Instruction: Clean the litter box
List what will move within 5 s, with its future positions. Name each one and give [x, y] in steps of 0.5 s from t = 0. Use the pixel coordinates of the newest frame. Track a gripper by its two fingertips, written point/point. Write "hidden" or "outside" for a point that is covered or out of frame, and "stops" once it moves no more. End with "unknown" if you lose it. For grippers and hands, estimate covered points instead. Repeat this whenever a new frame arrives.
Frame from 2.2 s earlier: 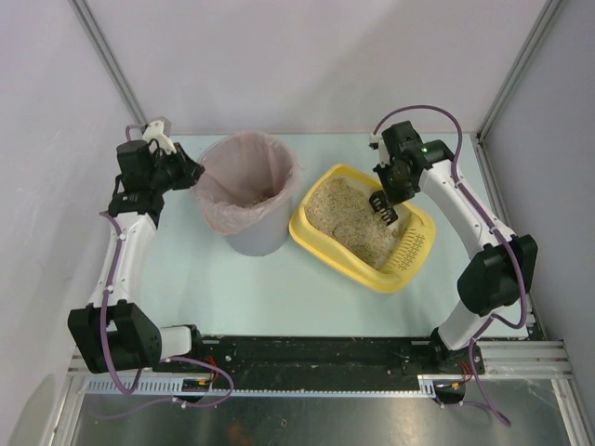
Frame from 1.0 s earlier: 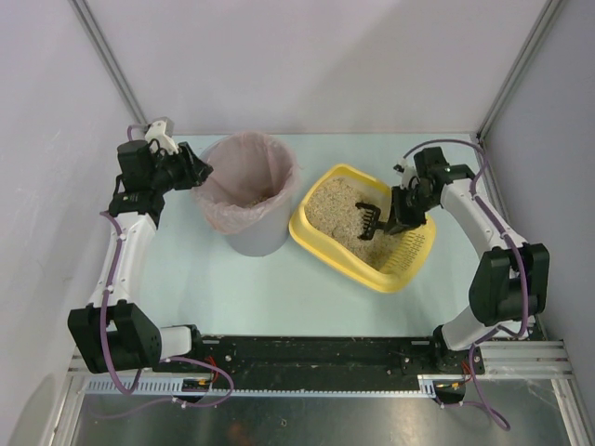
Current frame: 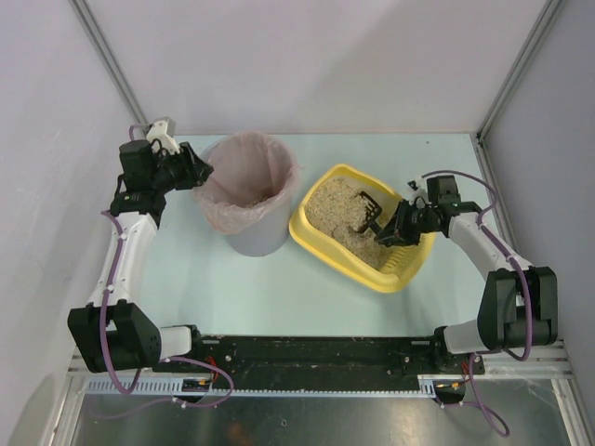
robot's left gripper: [200, 169]/[212, 168] [200, 169]/[212, 168] [200, 169]/[212, 168] [200, 169]/[213, 168] [200, 169]/[213, 168] [200, 169]/[213, 168] [200, 169]/[213, 168] [200, 169]/[217, 168] [201, 170]/[221, 168] stops

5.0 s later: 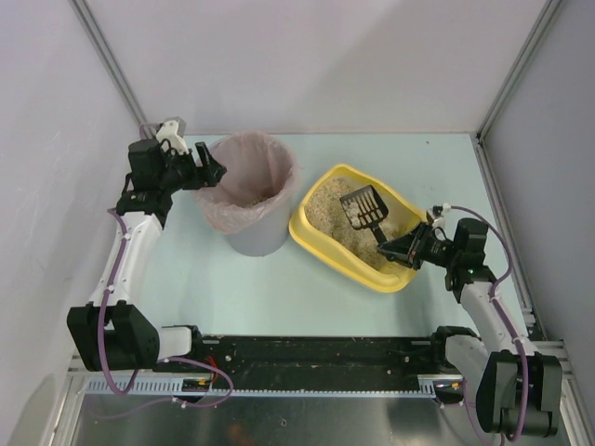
black slotted litter scoop: [371, 218] [372, 217] [378, 199] [359, 177] [322, 163] [293, 152] [286, 161] [268, 170] [261, 185] [263, 174] [263, 168]
robot's left gripper: [201, 170]/[225, 168] [198, 171]/[222, 169] [201, 171]/[215, 170] stops
robot's right gripper: [378, 247]/[378, 248] [379, 246]/[379, 247] [386, 228]/[386, 230] [370, 205]/[370, 207] [323, 192]/[324, 193] [304, 174]/[306, 174] [306, 190]/[308, 190] [301, 198]/[303, 196] [294, 203]/[295, 201] [294, 195]/[295, 193] [298, 194]/[300, 192]

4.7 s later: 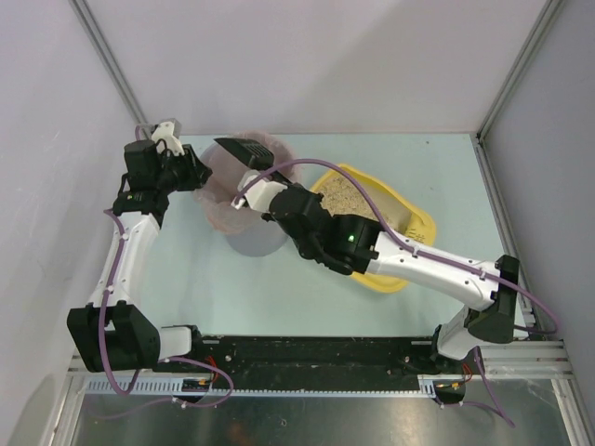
black slotted litter scoop: [261, 164] [264, 171] [302, 134] [385, 152] [382, 198] [376, 234] [369, 244] [360, 239] [352, 234] [345, 228] [350, 218]
yellow litter box: [362, 228] [362, 228] [362, 228] [362, 228] [362, 228] [362, 228] [362, 228] [361, 227] [356, 222] [351, 218] [352, 217]
robot's left gripper: [203, 171]/[211, 170] [202, 171]/[212, 170] [196, 170]/[224, 170] [184, 154]/[217, 157] [176, 134]/[212, 137] [195, 147]/[229, 152] [196, 150]/[232, 156] stops
robot's right gripper: [294, 188]/[295, 186] [300, 202]/[302, 200] [319, 176]/[321, 174] [392, 186]/[394, 185] [393, 236]/[395, 236] [390, 256]/[391, 257] [380, 258]/[381, 259] [365, 250]/[366, 251] [345, 243]/[346, 245] [346, 240]/[347, 241] [359, 232]/[360, 233]

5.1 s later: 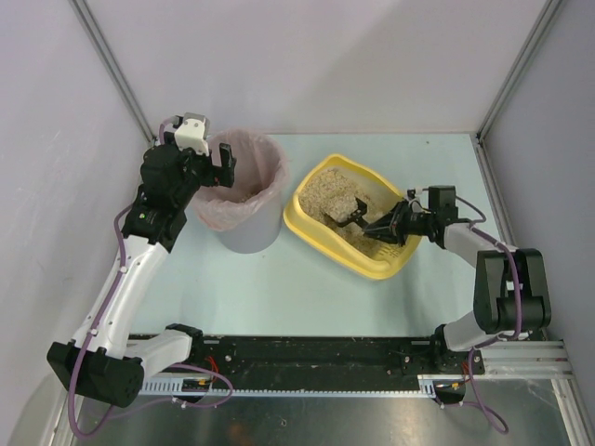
black slotted litter scoop: [352, 216] [361, 216] [361, 215] [367, 204] [367, 197] [364, 192] [363, 189] [366, 189] [371, 191] [376, 193] [378, 195]
robot's right gripper: [364, 230]/[364, 232] [374, 234]/[374, 235] [374, 234]/[374, 235] [380, 228]/[381, 229] [383, 220]/[383, 221] [382, 217]/[381, 218] [378, 214]/[378, 215] [380, 213]/[380, 215] [383, 216]/[383, 217] [386, 218]/[386, 219] [389, 219]/[389, 220]

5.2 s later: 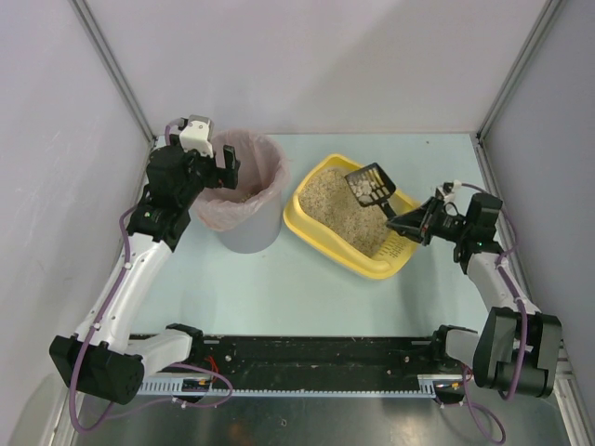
black slotted litter scoop: [378, 196] [381, 197] [383, 198] [383, 197] [383, 196] [386, 193] [375, 188] [328, 172] [277, 161] [274, 159] [266, 174]
robot's left gripper: [203, 153]/[238, 160] [204, 153]/[239, 160] [203, 153]/[238, 160] [203, 153]/[238, 160] [205, 152]/[240, 160] [209, 152]/[244, 160] [190, 153]/[226, 157] [178, 161]/[211, 160] [183, 167]/[213, 166] [188, 168]/[210, 167] [189, 168]/[210, 167]
robot's right gripper: [387, 222]/[387, 223] [387, 222]/[387, 224] [389, 223]/[389, 225] [389, 224]/[389, 225] [391, 221]/[391, 222] [395, 219]/[394, 220] [385, 216]/[385, 217] [343, 193]/[342, 194] [292, 187]/[293, 188] [286, 182]/[288, 182] [290, 200]/[292, 199]

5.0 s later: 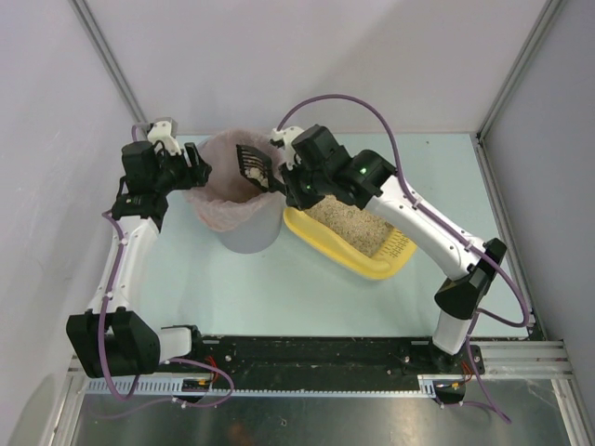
black slotted litter scoop: [265, 176] [254, 169] [248, 168] [253, 170] [291, 147] [339, 141] [371, 182] [382, 216] [373, 230] [360, 226] [347, 216]
robot's right gripper: [290, 201]/[292, 200] [285, 194]/[286, 192] [287, 209]/[288, 208] [280, 205]/[282, 203] [292, 191]/[294, 189] [339, 188]/[340, 188] [380, 229]/[382, 229] [387, 250]/[388, 251] [378, 251]/[379, 253] [365, 249]/[366, 251] [347, 231]/[348, 233]

